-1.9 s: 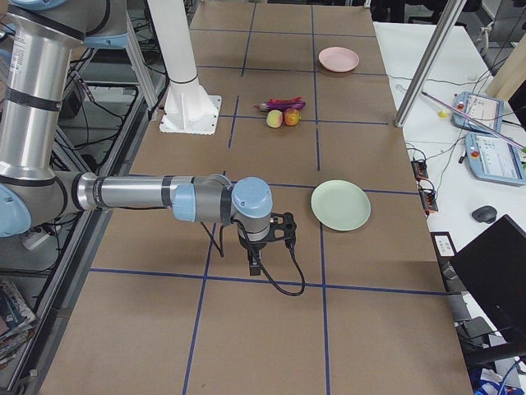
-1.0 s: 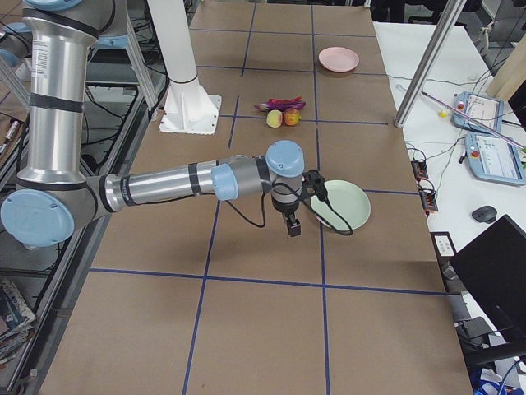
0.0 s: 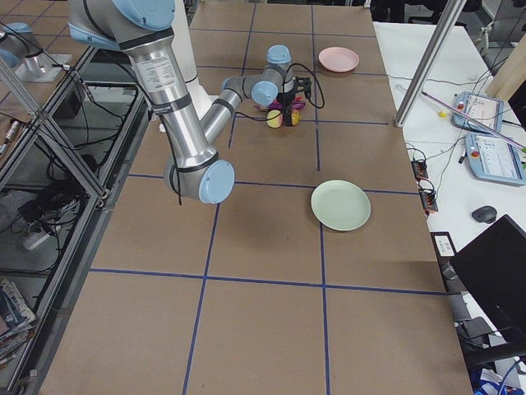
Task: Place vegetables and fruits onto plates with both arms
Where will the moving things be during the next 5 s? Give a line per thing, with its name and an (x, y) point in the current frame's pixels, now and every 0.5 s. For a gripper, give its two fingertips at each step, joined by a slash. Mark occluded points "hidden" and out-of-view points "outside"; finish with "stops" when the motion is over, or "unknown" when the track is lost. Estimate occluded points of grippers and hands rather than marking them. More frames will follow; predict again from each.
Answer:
yellow peach: (275, 118) (275, 118) (275, 118) (275, 118) (284, 115) (292, 112) (308, 142) (326, 182) (334, 201) (331, 199) (328, 197)
robot's right gripper: (289, 110)/(290, 126) (283, 103)/(282, 116) (280, 110)/(279, 122) (277, 113)/(276, 124) (275, 110)/(274, 120) (288, 103)/(289, 113) (319, 135)/(325, 147) (333, 183)/(342, 198) (331, 195)/(341, 212) (333, 168)/(342, 186) (317, 120)/(319, 136)

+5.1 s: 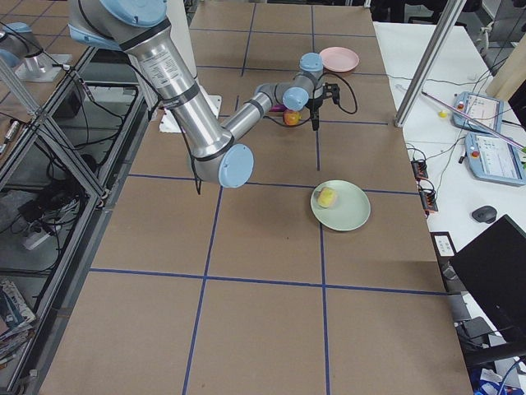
red-yellow pomegranate: (292, 117) (292, 117) (292, 117) (294, 117) (319, 125) (346, 163) (348, 193) (349, 213) stops
robot's left gripper: outside outside outside outside outside outside outside outside outside outside (303, 3)/(301, 10)
robot's right gripper: (314, 115)/(316, 131) (293, 100)/(293, 113) (289, 108)/(288, 120) (292, 109)/(291, 118) (318, 115)/(320, 125) (343, 155)/(351, 167) (351, 195)/(360, 208) (346, 201)/(355, 218) (357, 200)/(367, 222) (337, 218)/(344, 244) (296, 228)/(298, 256)

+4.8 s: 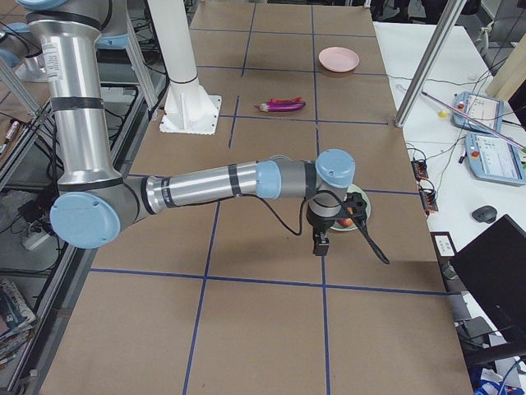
purple eggplant: (282, 106) (282, 106) (282, 106) (282, 106) (282, 106) (282, 106) (282, 106) (282, 106) (282, 106) (291, 95) (307, 77)
robot's left gripper: outside (303, 24)/(302, 31) (288, 66)/(289, 74) (273, 91)/(275, 101) (269, 102)/(271, 111) (266, 104)/(268, 112) (264, 103)/(267, 111) (264, 104)/(266, 113) (265, 107)/(267, 114) (267, 108)/(268, 113) (277, 95)/(279, 98)
robot's right gripper: (313, 224)/(317, 252) (290, 230)/(291, 258) stops

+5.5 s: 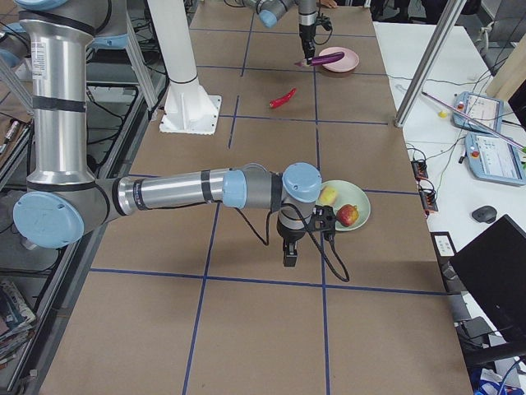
purple eggplant: (322, 59) (334, 60) (345, 60) stops
red chili pepper: (283, 99) (283, 99) (283, 99) (283, 99) (283, 99) (283, 98) (283, 98) (291, 89) (313, 69) (320, 64) (328, 59)
robot's left gripper: (305, 64)/(307, 67) (325, 54)/(326, 57) (330, 59)/(330, 63) (327, 50)/(330, 58) (302, 70)/(309, 79) (273, 92)/(282, 101) (268, 98)/(275, 106) (277, 96)/(279, 99) (304, 67)/(305, 70) (324, 48)/(324, 51) (326, 47)/(327, 53)

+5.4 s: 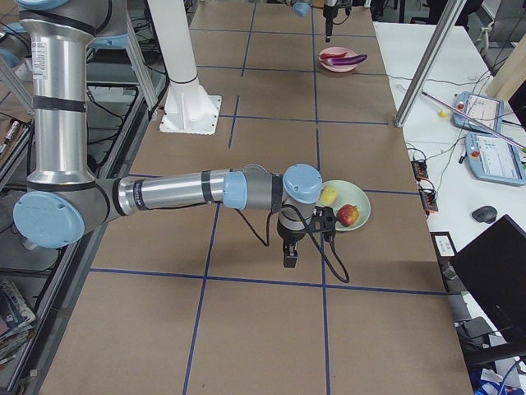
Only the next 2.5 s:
robot's left gripper: (325, 36)/(325, 44) (313, 8)/(310, 15) outside outside stops

